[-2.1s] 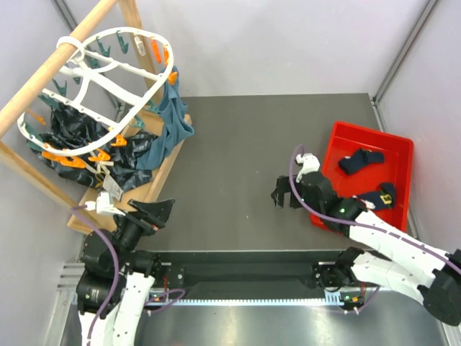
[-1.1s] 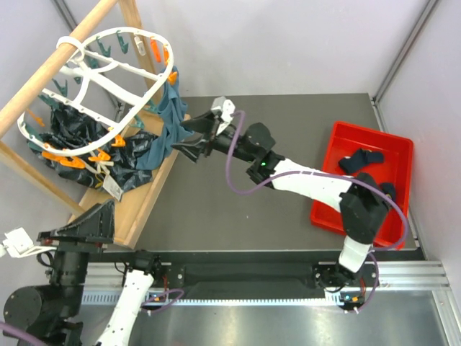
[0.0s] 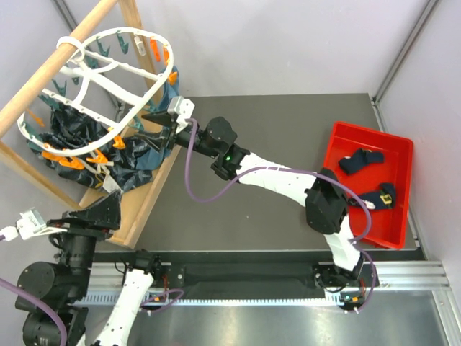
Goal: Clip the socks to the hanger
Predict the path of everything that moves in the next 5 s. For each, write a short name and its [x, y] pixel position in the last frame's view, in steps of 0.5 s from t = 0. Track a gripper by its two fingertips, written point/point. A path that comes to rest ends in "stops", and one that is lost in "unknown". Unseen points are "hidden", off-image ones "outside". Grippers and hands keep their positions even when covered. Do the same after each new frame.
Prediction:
white oval clip hanger: [97, 92] [97, 92] [95, 89] [99, 96] [97, 93] [94, 83] stops
robot's left gripper: [104, 197]/[116, 190] [109, 195]/[121, 188] [120, 183]/[131, 178] [126, 160]/[132, 154] [127, 138]/[129, 127] [135, 140]/[141, 126] [156, 130]/[165, 114] [148, 124]/[157, 107] [140, 121]/[147, 104] [150, 115]/[158, 96] [145, 118]/[150, 100]
robot's right gripper: [134, 133]/[140, 118] [133, 128]/[136, 121] [139, 137]/[142, 133] [142, 140]/[144, 136] [146, 137]/[148, 133] [155, 128]/[157, 124] [158, 121]/[161, 116] stops

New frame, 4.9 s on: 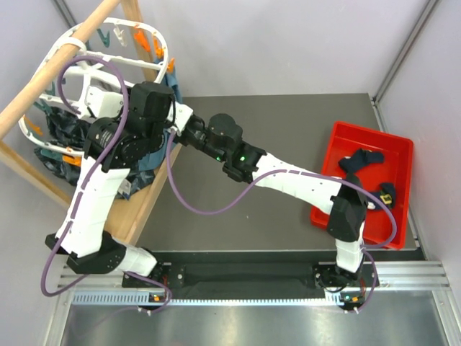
navy Santa sock: [360, 160] [360, 160] [360, 160] [360, 160] [360, 160] [360, 160] [360, 160] [360, 160] [360, 160] [360, 160] [347, 157]
robot's left gripper: [147, 116]/[152, 98] [135, 128]/[141, 107] [136, 129]/[143, 106] [139, 126]/[145, 109] [141, 118]/[142, 116] [137, 121]/[138, 119] [135, 123]/[137, 120] [134, 125]/[136, 122] [136, 124]/[138, 121] stops
robot's right gripper: [160, 119]/[162, 114] [158, 121]/[160, 117] [157, 124]/[159, 119] [156, 124]/[158, 120] [156, 124]/[158, 120] [170, 146]/[186, 121] [266, 130]/[290, 125] [344, 145]/[353, 151] [355, 158]/[366, 168] [350, 153]/[366, 166] [358, 160]/[358, 161]

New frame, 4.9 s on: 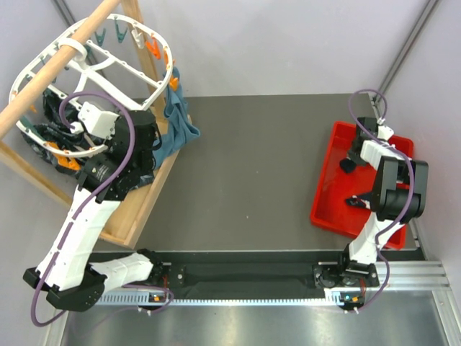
navy Santa sock: [358, 160] [315, 149] [272, 137] hidden [362, 175] [359, 175] [357, 175] [357, 175] [358, 175] [362, 171] [364, 159]
robot's left gripper: [138, 125]/[139, 122] [138, 125]/[139, 122] [137, 126]/[139, 123] [136, 127]/[137, 124] [135, 128]/[136, 125] [130, 133]/[131, 130] [134, 131]/[135, 128] [136, 129]/[138, 126] stops
robot's right gripper: [356, 160]/[358, 162] [362, 142]/[362, 142] [274, 126]/[275, 126] [317, 127]/[318, 127] [369, 171]/[370, 173] [358, 150]/[370, 166] [365, 157]/[384, 157] [355, 170]/[372, 164] [348, 177]/[364, 172] [357, 173]/[357, 173] [377, 150]/[377, 150]

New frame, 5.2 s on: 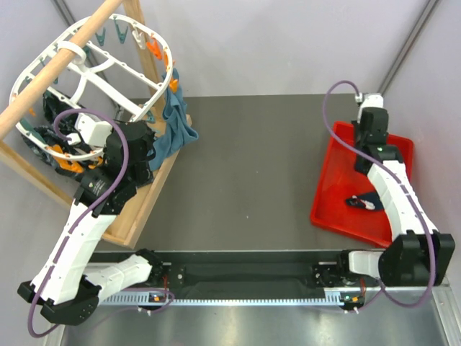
navy Santa sock: [362, 150] [282, 141] [202, 153] [189, 146] [186, 154] [184, 156] [182, 152] [178, 154] [167, 152] [141, 150] [160, 155]
robot's left gripper: [139, 127]/[141, 124] [140, 126]/[142, 124] [142, 126]/[143, 123] [142, 126]/[143, 123] [143, 126]/[144, 123] [143, 126]/[144, 123] [143, 126]/[144, 123] [146, 136]/[153, 123] [139, 146]/[152, 123] [114, 142]/[124, 122] [142, 152]/[155, 135]
robot's right gripper: [368, 138]/[368, 138] [278, 128]/[278, 128] [196, 142]/[196, 142] [186, 134]/[186, 134] [181, 143]/[182, 142] [179, 144]/[179, 144] [172, 138]/[172, 138] [167, 140]/[167, 140] [160, 147]/[174, 134] [197, 172]/[221, 152] [249, 216]/[271, 201]

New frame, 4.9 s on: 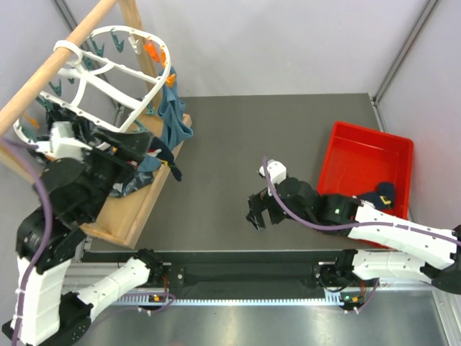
navy Santa sock: [161, 154] [151, 158] [148, 151] [156, 158] [144, 150] [146, 151] [145, 151] [143, 151] [142, 151] [142, 151] [146, 150]
robot's left gripper: [136, 150]/[149, 133] [133, 150]/[143, 139] [102, 137]/[111, 133] [88, 137]/[101, 133] [102, 141]/[116, 136] [92, 148]/[105, 141] [88, 148]/[104, 138] [90, 149]/[105, 139] [91, 150]/[103, 142] [94, 150]/[106, 142] [101, 150]/[113, 143]
robot's right gripper: [247, 215]/[269, 200] [251, 200]/[274, 183] [203, 177]/[222, 155] [155, 156]/[170, 132] [130, 164]/[141, 143] [116, 162]/[133, 136] [115, 154]/[129, 137] [112, 153]/[124, 139] [111, 150]/[120, 140] [114, 146]/[117, 143] [123, 148]/[126, 144]

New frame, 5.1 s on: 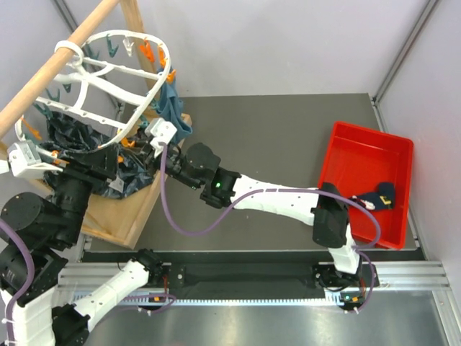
navy Santa sock: [148, 149] [149, 155] [152, 156] [156, 160] [156, 155] [157, 155] [157, 153] [158, 155] stops
robot's left gripper: [103, 151]/[115, 143] [114, 145]/[127, 137] [117, 147]/[131, 135] [121, 150]/[131, 141] [124, 145]/[133, 139] [131, 138]/[131, 138] [129, 140]/[138, 135] [131, 140]/[139, 136] [137, 137]/[137, 137] [133, 136]/[133, 136] [130, 135]/[130, 135]
robot's right gripper: [122, 146]/[125, 143] [125, 152]/[127, 148] [128, 150]/[129, 146] [126, 153]/[127, 148] [128, 151]/[129, 147] [128, 154]/[130, 150] [129, 154]/[131, 149] [130, 153]/[131, 149] [131, 153]/[133, 149] [133, 164]/[138, 148] [130, 157]/[135, 144]

